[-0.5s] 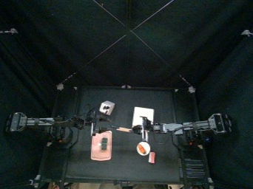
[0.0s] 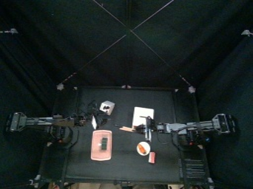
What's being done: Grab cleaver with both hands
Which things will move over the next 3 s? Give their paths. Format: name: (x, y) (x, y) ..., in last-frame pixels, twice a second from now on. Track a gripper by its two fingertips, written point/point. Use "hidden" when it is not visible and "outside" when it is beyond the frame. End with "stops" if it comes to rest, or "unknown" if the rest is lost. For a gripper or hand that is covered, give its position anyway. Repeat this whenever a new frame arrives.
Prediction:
cleaver with black handle: (125, 128) (125, 128) (123, 129) (119, 130) (114, 131) stops
robot's left gripper: (109, 116)/(110, 124) (102, 116)/(106, 124) (109, 119)/(109, 129) (106, 123)/(106, 133) (104, 126)/(103, 136) (105, 127)/(104, 136) (105, 129)/(104, 134)
robot's right gripper: (134, 130)/(134, 130) (134, 130)/(134, 129) (133, 130)/(133, 129) (128, 131)/(128, 131) (122, 133)/(122, 132) stops

